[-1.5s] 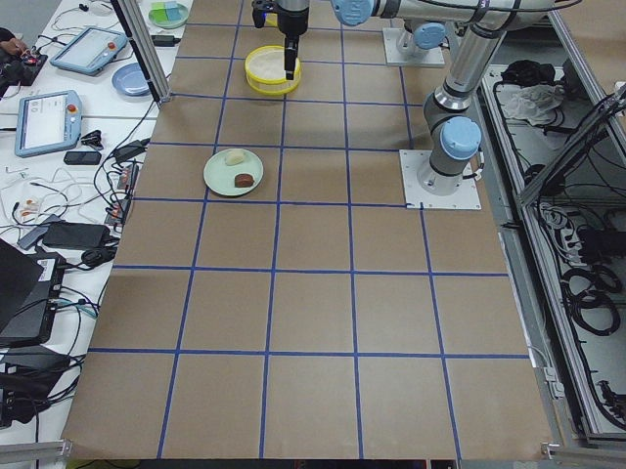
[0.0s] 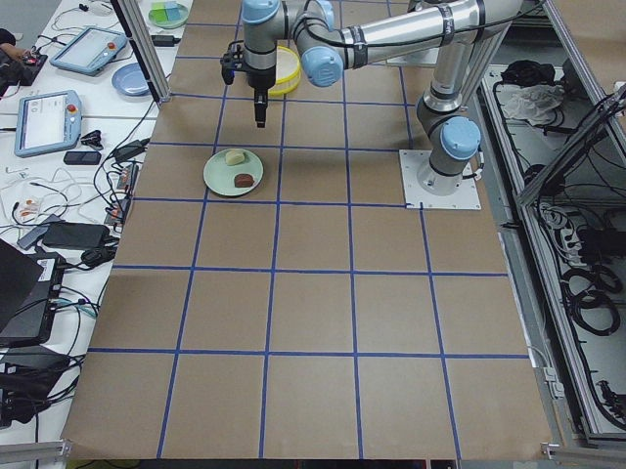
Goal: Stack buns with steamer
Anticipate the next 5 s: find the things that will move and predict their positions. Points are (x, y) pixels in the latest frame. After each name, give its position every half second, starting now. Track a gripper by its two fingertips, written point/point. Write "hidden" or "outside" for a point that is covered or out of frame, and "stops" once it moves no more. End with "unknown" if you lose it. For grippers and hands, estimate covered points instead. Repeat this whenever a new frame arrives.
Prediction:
pale yellow bun: (235, 157) (235, 157) (235, 157) (235, 157) (235, 157) (233, 145) (235, 117) (244, 81) hidden hidden hidden
robot's left gripper: (262, 127)/(262, 106) (240, 147)/(239, 124) (234, 161)/(230, 139) (232, 162)/(226, 142) (234, 165)/(229, 149) (230, 154)/(229, 151) (228, 118)/(228, 115) (236, 78)/(235, 76) (261, 62)/(261, 60) (276, 65)/(274, 61) (271, 69)/(263, 49)

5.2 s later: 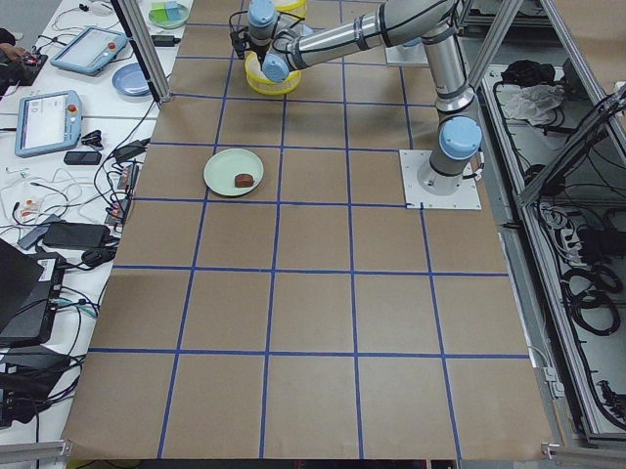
brown bun: (244, 180) (244, 180) (244, 180) (244, 180) (244, 179) (244, 178) (241, 174) (236, 158) (232, 144) (232, 137) (231, 134)
yellow steamer tier: (283, 6) (279, 20) (274, 35) (270, 50) (270, 52) stops
robot's left gripper: (263, 70)/(255, 48) (247, 93)/(244, 69) (244, 133)/(246, 113) (247, 166)/(250, 146) (243, 184)/(245, 164) (244, 187)/(245, 172) (241, 178)/(241, 174) (233, 161)/(233, 158) (231, 148)/(231, 145) (232, 141)/(231, 138) (231, 138)/(231, 136)
robot's right gripper: outside outside (276, 29)/(277, 28) (275, 34)/(276, 32) (275, 31)/(276, 30) (276, 35)/(277, 33) (275, 36)/(276, 34) (275, 39)/(276, 33) (278, 42)/(280, 33) (283, 41)/(285, 32) (290, 44)/(292, 35)

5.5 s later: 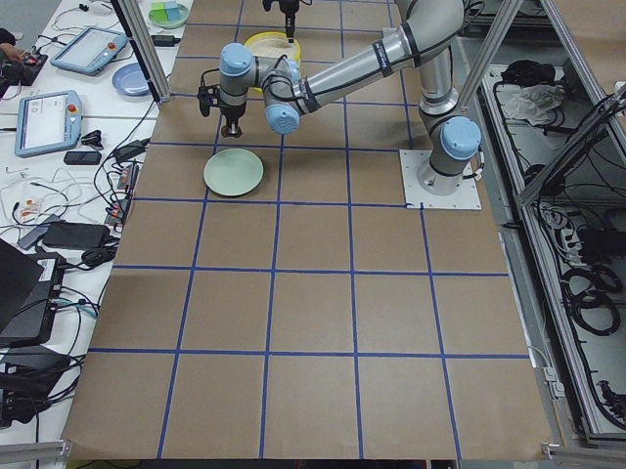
brown bun: (231, 131) (231, 133) (231, 135) (234, 123) (239, 98) hidden hidden hidden hidden hidden hidden
robot's left gripper: (231, 135)/(231, 133) (231, 136)/(230, 133) (231, 140)/(230, 137) (231, 134)/(231, 132) (240, 99)/(239, 97) (255, 64)/(255, 61) (268, 55)/(267, 52) (272, 62)/(268, 47) (276, 59)/(268, 37) (270, 62)/(263, 40) (256, 81)/(254, 59)
robot's right gripper: (292, 44)/(293, 34) (289, 24)/(290, 13) outside outside stops

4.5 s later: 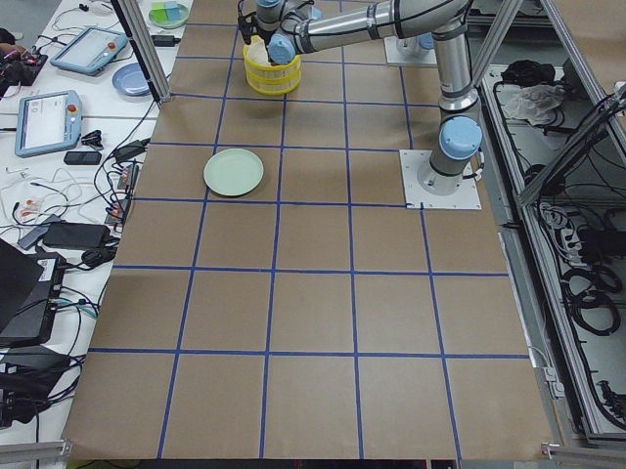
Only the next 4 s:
robot's left gripper: (271, 61)/(264, 39) (256, 79)/(255, 58) (264, 87)/(263, 67) (289, 81)/(289, 62) (297, 81)/(296, 61) (298, 83)/(297, 63) (297, 84)/(298, 64) (298, 85)/(299, 66) (300, 88)/(300, 69)

